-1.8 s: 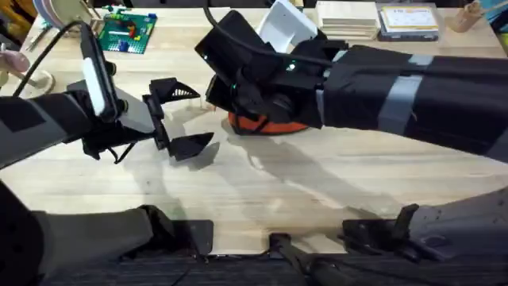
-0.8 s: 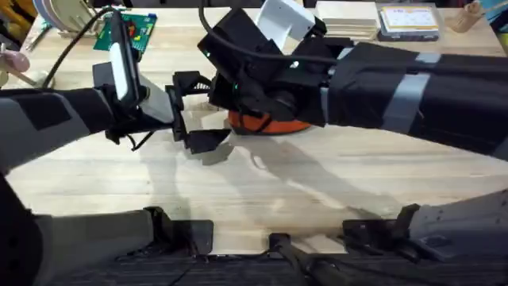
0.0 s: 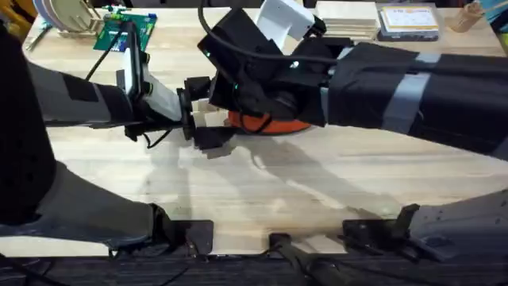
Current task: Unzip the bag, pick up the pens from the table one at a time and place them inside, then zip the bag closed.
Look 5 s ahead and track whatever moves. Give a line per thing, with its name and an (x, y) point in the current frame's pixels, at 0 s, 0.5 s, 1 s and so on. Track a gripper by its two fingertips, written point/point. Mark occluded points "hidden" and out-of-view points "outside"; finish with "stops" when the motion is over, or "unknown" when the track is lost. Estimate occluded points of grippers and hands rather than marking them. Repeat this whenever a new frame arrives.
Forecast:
robot's left gripper: (230, 96)/(238, 125) (236, 111)/(236, 111) (236, 111)/(237, 111) (237, 111)/(237, 111) (237, 111)/(237, 111) (233, 96)/(241, 127) (224, 94)/(234, 124) (202, 88)/(217, 117) (201, 90)/(216, 119) (201, 94)/(216, 122) (202, 105)/(216, 133)
robot's right gripper: (224, 95)/(224, 95) (225, 95)/(225, 95) (239, 92)/(239, 92) (281, 69)/(281, 69) (258, 58)/(299, 55) (255, 68)/(294, 62) (244, 81)/(281, 67) (219, 83)/(255, 59) (211, 114)/(238, 85) (205, 118)/(228, 91) (213, 115)/(236, 91)

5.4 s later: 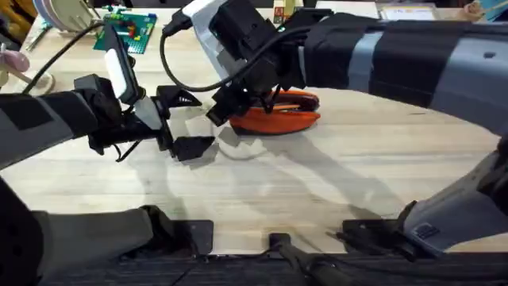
robot's left gripper: (202, 105)/(215, 135) (202, 105)/(215, 135) (202, 106)/(215, 136) (204, 104)/(217, 135) (211, 100)/(223, 132) (226, 96)/(236, 128) (240, 103)/(245, 125) (242, 112)/(242, 113) stops
robot's right gripper: (219, 113)/(235, 97) (226, 106)/(228, 104) (225, 103)/(225, 103) (227, 98)/(227, 98) (229, 97)/(229, 97) (228, 96)/(228, 96) (228, 96)/(228, 96) (234, 94)/(234, 94) (273, 78)/(273, 78) (310, 69)/(310, 69) (333, 79)/(333, 79)

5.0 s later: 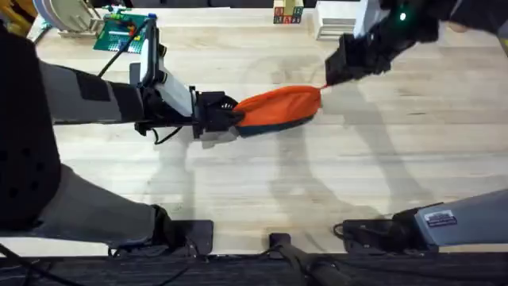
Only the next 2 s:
robot's left gripper: (244, 111)/(244, 112) (244, 112)/(244, 112) (244, 112)/(244, 112) (240, 101)/(245, 123) (238, 97)/(246, 127)
robot's right gripper: (333, 79)/(333, 79) (340, 91)/(341, 91) (344, 58)/(379, 66) (353, 46)/(393, 45) (353, 54)/(394, 48)

